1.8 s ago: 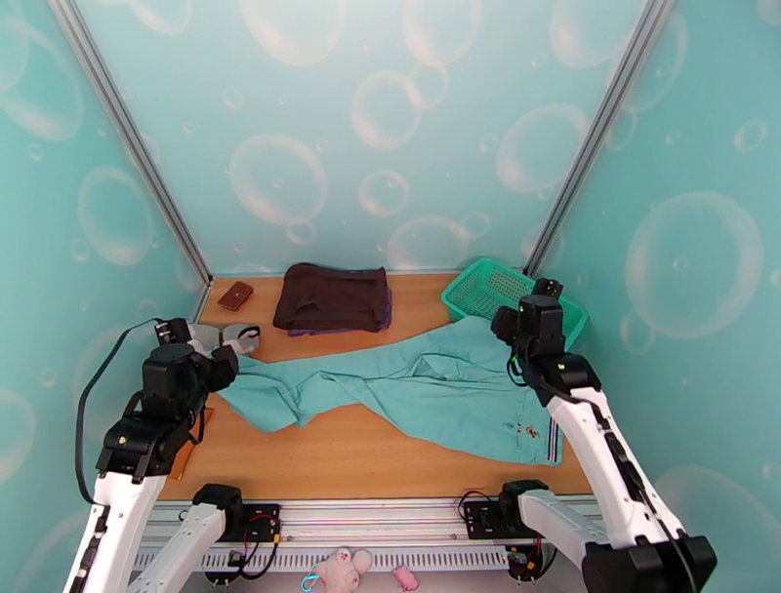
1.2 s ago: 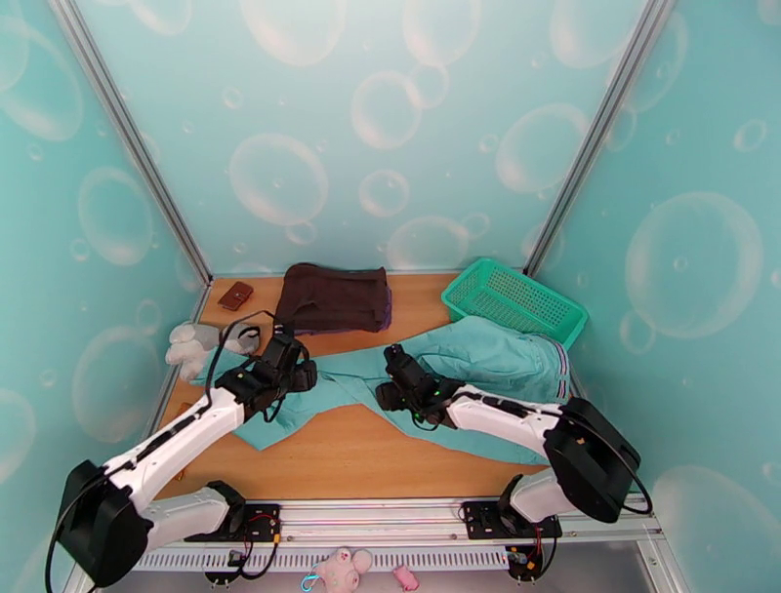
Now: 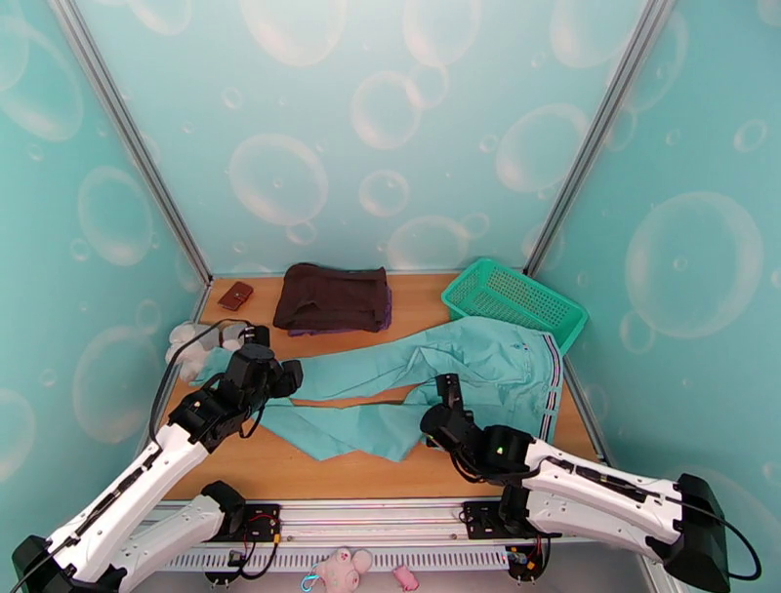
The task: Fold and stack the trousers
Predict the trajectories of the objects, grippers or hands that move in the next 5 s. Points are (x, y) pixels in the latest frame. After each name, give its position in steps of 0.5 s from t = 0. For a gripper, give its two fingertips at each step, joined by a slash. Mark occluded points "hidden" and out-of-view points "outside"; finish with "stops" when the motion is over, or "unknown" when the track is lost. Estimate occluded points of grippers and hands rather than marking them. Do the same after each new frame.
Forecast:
left gripper: (301, 381)/(293, 393) (307, 394)/(299, 406) (314, 408)/(304, 419) (317, 407)/(308, 417) (308, 348)/(302, 355) (303, 388)/(296, 399) (319, 393)/(309, 404) (329, 383)/(318, 392) (334, 386)/(321, 392) (337, 393)/(327, 399) (312, 384)/(301, 392)
right gripper: (425, 432)/(431, 444) (419, 434)/(426, 445) (413, 435)/(420, 447) (409, 437)/(416, 448) (409, 436)/(416, 447) (412, 431)/(420, 442) (403, 426)/(411, 437) (403, 425)/(410, 436) (404, 425)/(411, 436) (402, 425)/(409, 436) (432, 422)/(439, 433)

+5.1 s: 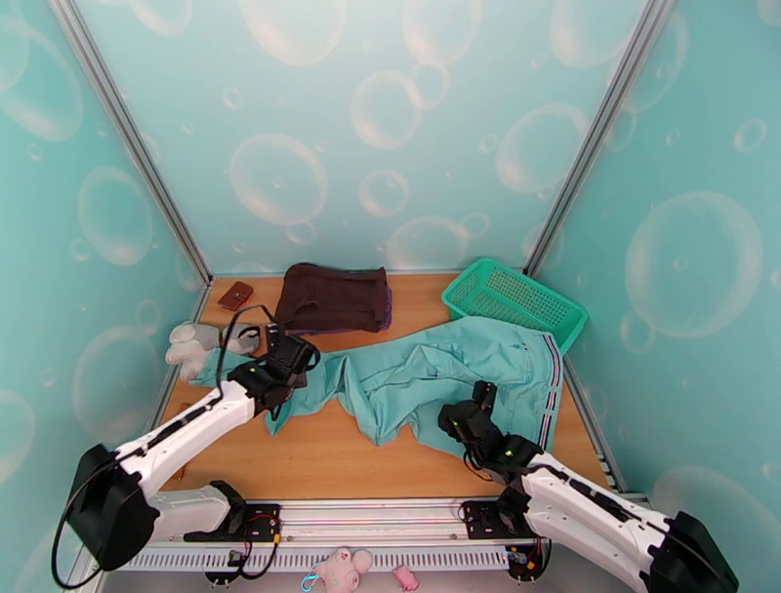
teal trousers: (425, 384) (417, 387) (408, 391) (397, 400) (391, 404) (389, 407) (397, 408) (412, 409) (421, 410) (430, 408) (437, 408)
left gripper: (305, 382)/(294, 390) (231, 374)/(224, 380) (172, 373)/(167, 376) (193, 396)/(187, 401) (300, 406)/(293, 416) (363, 415)/(356, 429) (380, 427)/(373, 440) (387, 427)/(380, 440) (367, 416)/(360, 429) (388, 429)/(382, 444) (394, 446)/(389, 462)
right gripper: (439, 421)/(447, 432) (464, 412)/(472, 421) (489, 403)/(497, 410) (498, 398)/(506, 404) (456, 410)/(464, 419) (455, 434)/(465, 437) (506, 452)/(520, 444) (490, 420)/(500, 421) (434, 384)/(439, 392) (437, 372)/(442, 381) (439, 364)/(443, 372)

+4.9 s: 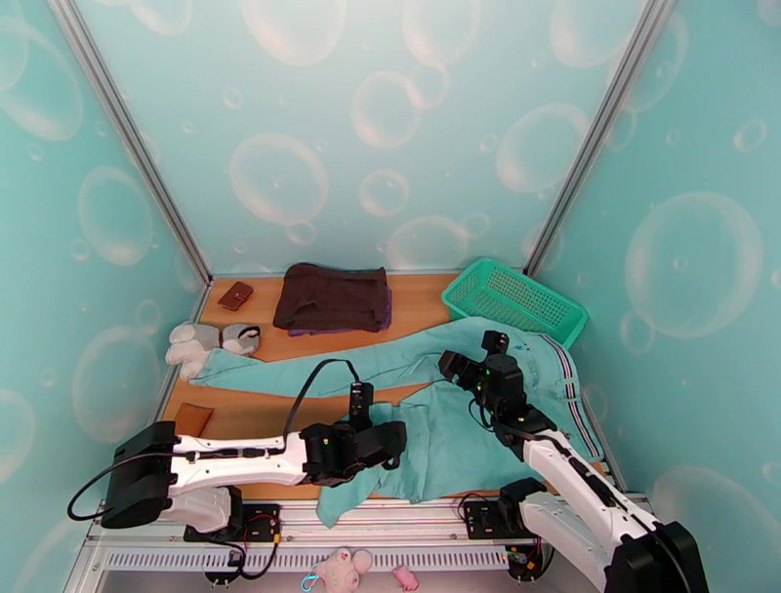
left gripper: (404, 440)/(399, 456) (386, 464)/(384, 477) (471, 469)/(469, 483) (420, 477)/(416, 490) (365, 437)/(358, 451) (348, 422)/(342, 437) (357, 430)/(350, 439) (367, 457)/(357, 462) (329, 448)/(321, 452) (308, 421)/(299, 427) (286, 394)/(277, 402)

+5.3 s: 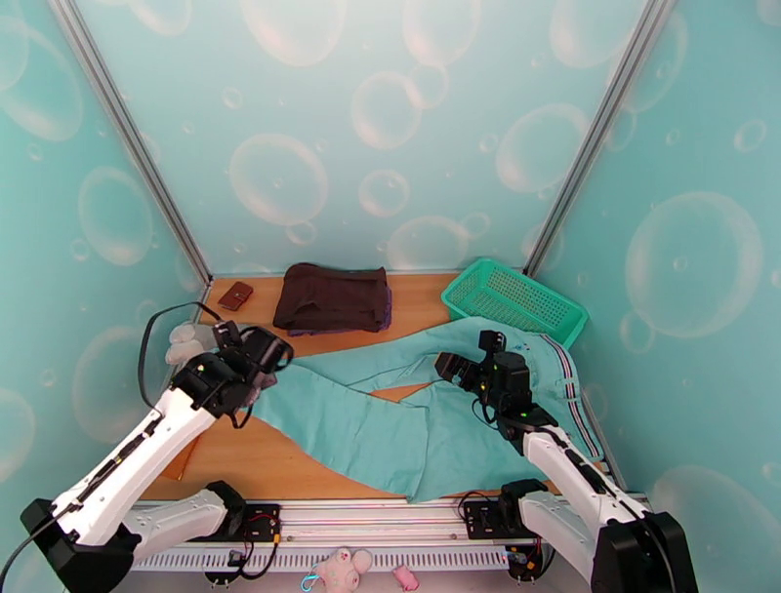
teal trousers: (421, 405) (399, 404) (390, 404) stops
left gripper: (273, 378)/(264, 387) (223, 358)/(217, 362) (211, 359)/(205, 364) (226, 364)/(216, 370) (307, 370)/(300, 379) (377, 378)/(371, 390) (399, 394)/(392, 408) (298, 345)/(293, 356) (261, 353)/(250, 361) (257, 351)/(247, 359) (254, 349)/(244, 358)
right gripper: (436, 362)/(439, 371) (428, 365)/(432, 373) (431, 364)/(434, 372) (453, 360)/(458, 371) (462, 380)/(468, 390) (460, 386)/(466, 396) (411, 342)/(416, 351) (377, 343)/(379, 354) (393, 348)/(395, 358) stops

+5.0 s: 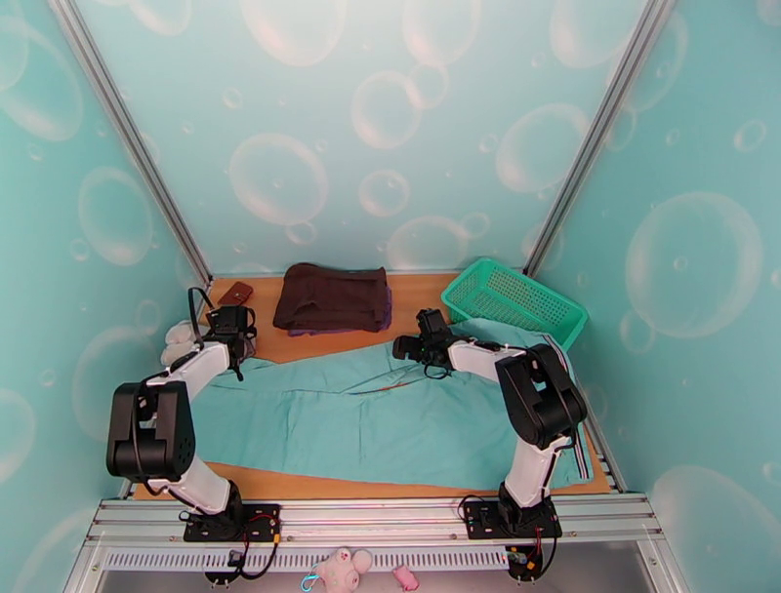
left gripper: (254, 349)/(244, 358) (252, 354)/(242, 362) (251, 358)/(241, 366) (255, 362)/(245, 369) (260, 367)/(250, 375) (266, 377)/(255, 384) (274, 376)/(262, 383) (282, 375)/(270, 381) (290, 388)/(272, 393) (285, 388)/(267, 392) (288, 380)/(278, 386)
right gripper: (394, 348)/(397, 358) (395, 350)/(397, 360) (395, 351)/(398, 361) (395, 351)/(398, 361) (395, 352)/(397, 361) (395, 354)/(397, 364) (405, 362)/(408, 371) (415, 370)/(419, 378) (410, 367)/(414, 377) stops

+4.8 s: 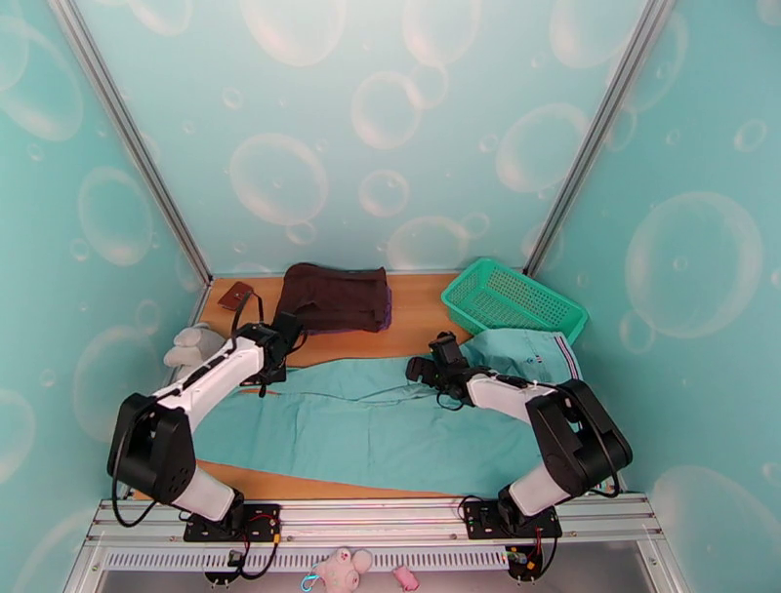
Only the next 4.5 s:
left gripper: (284, 378)/(272, 383) (295, 381)/(286, 390) (312, 373)/(305, 383) (335, 365)/(329, 376) (376, 428)/(370, 434) (402, 474)/(397, 473) (402, 477)/(396, 476) (372, 453)/(367, 456) (304, 403)/(298, 406) (237, 353)/(230, 357)
right gripper: (406, 370)/(410, 378) (412, 370)/(416, 378) (417, 369)/(420, 377) (419, 367)/(422, 376) stops

